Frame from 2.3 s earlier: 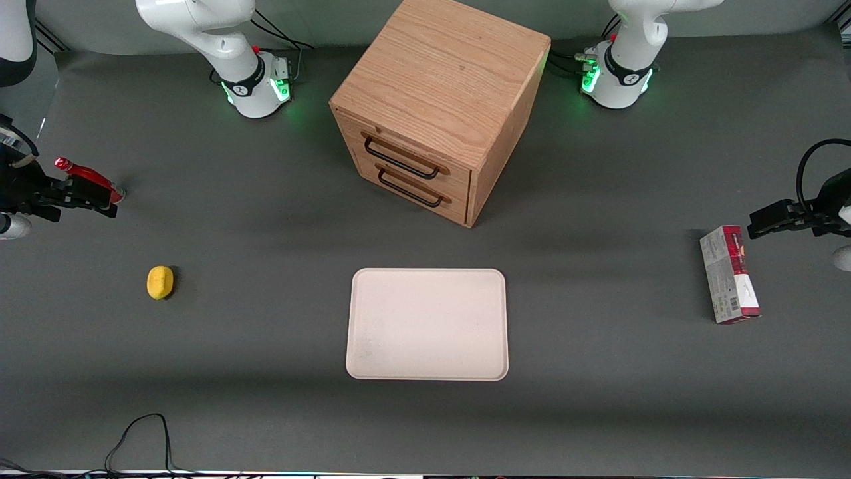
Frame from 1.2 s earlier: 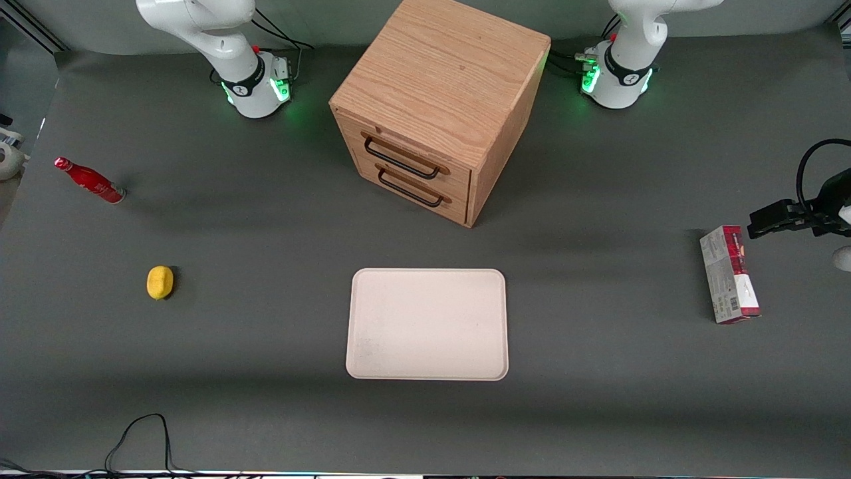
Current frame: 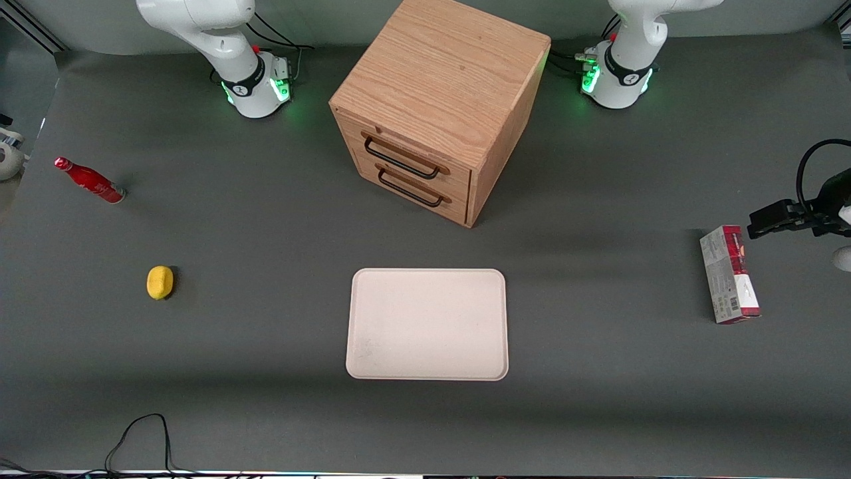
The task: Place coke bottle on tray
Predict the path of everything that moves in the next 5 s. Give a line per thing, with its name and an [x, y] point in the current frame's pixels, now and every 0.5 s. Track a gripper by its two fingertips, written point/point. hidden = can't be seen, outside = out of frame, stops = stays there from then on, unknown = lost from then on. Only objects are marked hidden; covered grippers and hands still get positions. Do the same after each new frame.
red coke bottle: [92, 182] [92, 182] [92, 182] [92, 182] [92, 182] [92, 182] [92, 182] [92, 182] [63, 186] [25, 188] [37, 204]
gripper: outside outside/[26, 135] [20, 160]/[58, 160] [39, 172]/[75, 169] [52, 172]/[87, 168] [52, 173]/[87, 169] [57, 175]/[85, 172] [67, 176]/[80, 174] [52, 180]/[64, 177] outside outside

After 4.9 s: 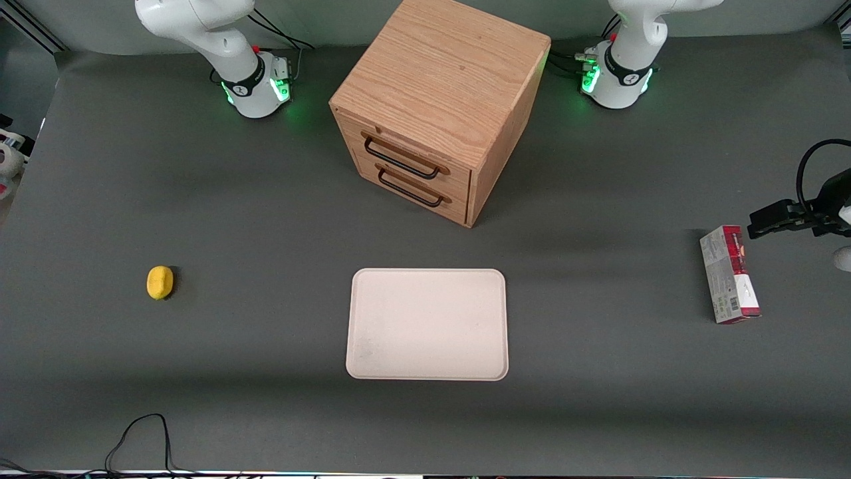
red coke bottle: [0, 189] [131, 242] [278, 254] [338, 264] [351, 287] [359, 310] [366, 333] stops
gripper: outside [97, 235]/[117, 227] [269, 249]/[287, 241] [320, 240]/[336, 231] [335, 306]/[350, 298] [355, 332]/[368, 325] [352, 335]/[372, 325] [342, 339]/[380, 320] [298, 292]/[345, 270] [195, 239]/[248, 224] [101, 220]/[152, 212]

